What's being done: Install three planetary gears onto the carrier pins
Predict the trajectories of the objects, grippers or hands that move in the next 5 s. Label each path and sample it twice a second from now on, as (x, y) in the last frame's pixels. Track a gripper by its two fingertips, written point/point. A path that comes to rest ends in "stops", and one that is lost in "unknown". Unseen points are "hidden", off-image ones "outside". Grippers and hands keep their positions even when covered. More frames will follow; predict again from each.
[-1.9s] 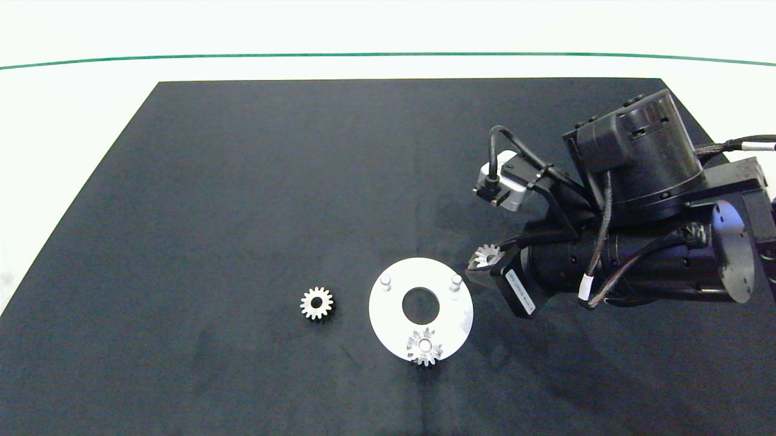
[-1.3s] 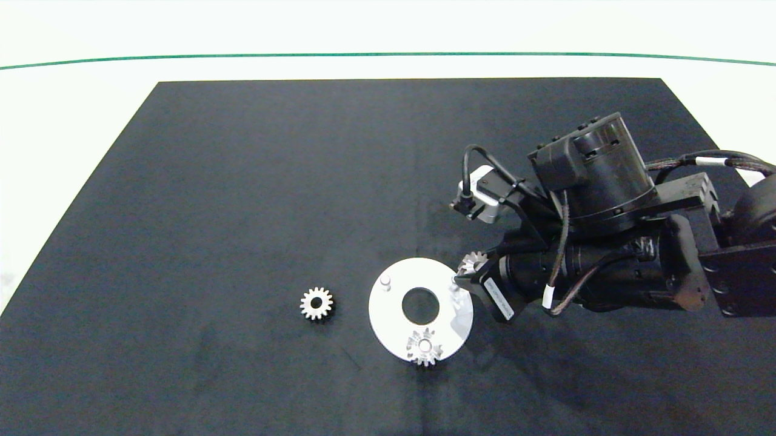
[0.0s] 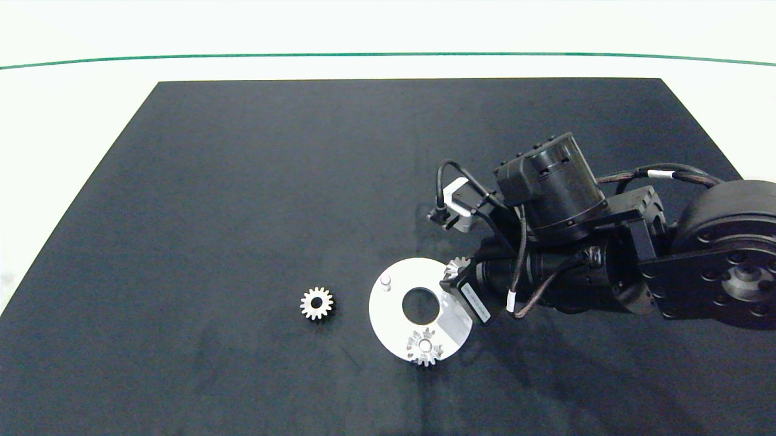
robot's left gripper: outside outside outside outside outside (163, 329)/(224, 393) (264, 304)/(317, 356) (286, 286)/(336, 332) (295, 288)/(337, 327) (303, 285)/(337, 317) (307, 292)/(334, 316)
robot's right gripper: (454, 270)/(455, 268) (453, 272)/(455, 270) (427, 294)/(475, 248) (429, 291)/(478, 244) (586, 267)/(652, 209) outside outside outside stops

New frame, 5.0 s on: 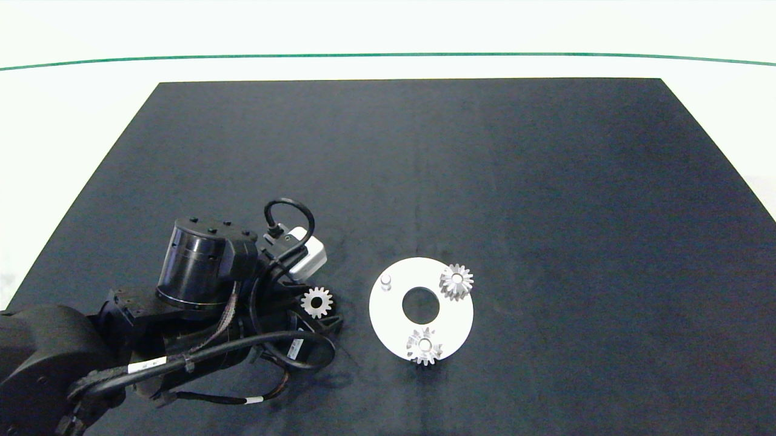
small silver gear: (316, 303) (316, 303) (316, 300) (316, 300) (318, 300) (322, 295) (338, 287) (360, 271) (371, 268) (381, 270) (392, 272)
robot's left gripper: (307, 292)/(334, 316) (311, 295)/(330, 313) (315, 296)/(326, 307) (318, 299)/(323, 304) (322, 301)/(322, 301) (325, 298)/(325, 298) (343, 285)/(343, 285) (363, 271)/(363, 271) (374, 268)/(374, 268) (389, 268)/(389, 268) (394, 273)/(394, 273)

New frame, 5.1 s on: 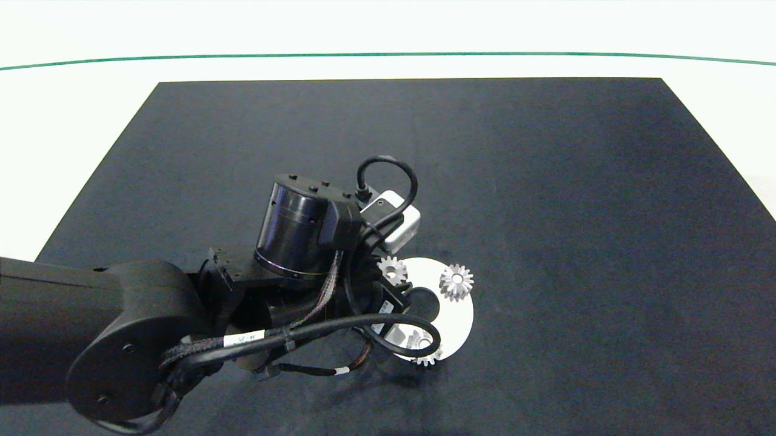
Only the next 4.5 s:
robot's left gripper: (393, 272)/(393, 272) (391, 272)/(391, 272) (388, 272)/(388, 272) (384, 273)/(384, 273) (359, 252)/(410, 300) (359, 251)/(411, 300) (250, 198)/(316, 247) outside outside outside

